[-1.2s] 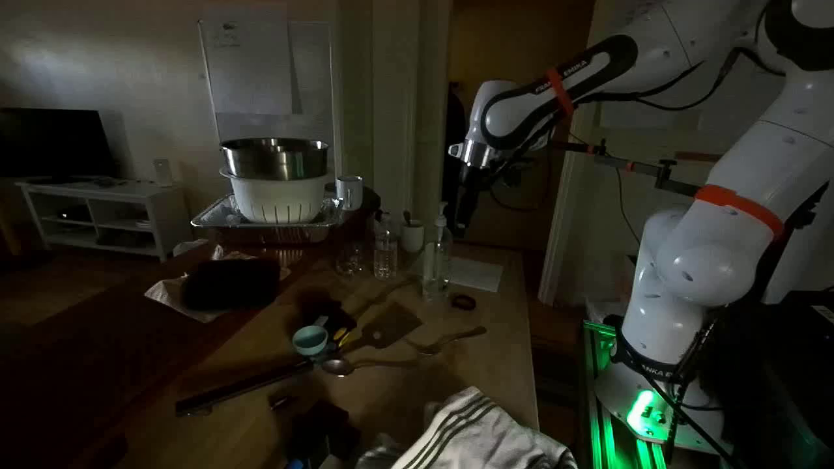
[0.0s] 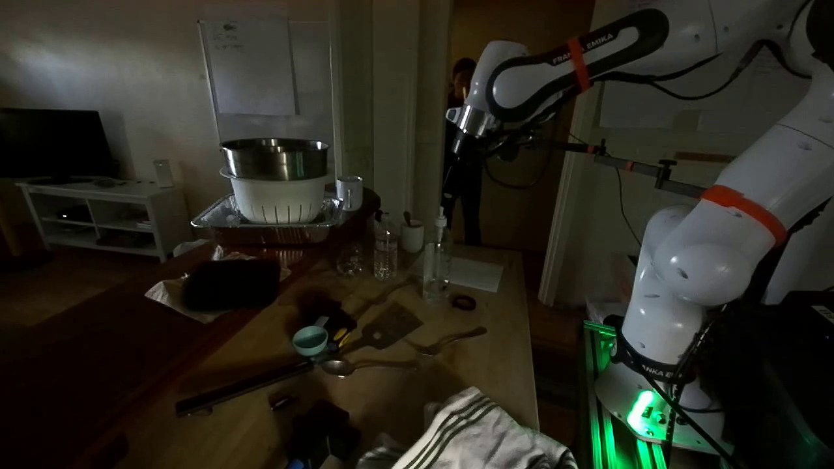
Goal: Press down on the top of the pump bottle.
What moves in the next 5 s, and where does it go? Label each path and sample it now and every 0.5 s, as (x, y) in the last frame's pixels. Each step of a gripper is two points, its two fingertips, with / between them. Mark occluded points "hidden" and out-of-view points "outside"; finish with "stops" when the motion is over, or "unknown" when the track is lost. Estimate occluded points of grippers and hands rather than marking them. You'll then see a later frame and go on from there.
gripper: (454, 198)/(445, 208) (453, 181)/(445, 185) (446, 191)/(446, 191) (441, 200)/(441, 200) (441, 201)/(440, 202) (439, 202)/(439, 202) (442, 204)/(442, 204) (443, 207)/(443, 207) (444, 205)/(444, 205) (448, 202)/(448, 202) (447, 189)/(446, 190)

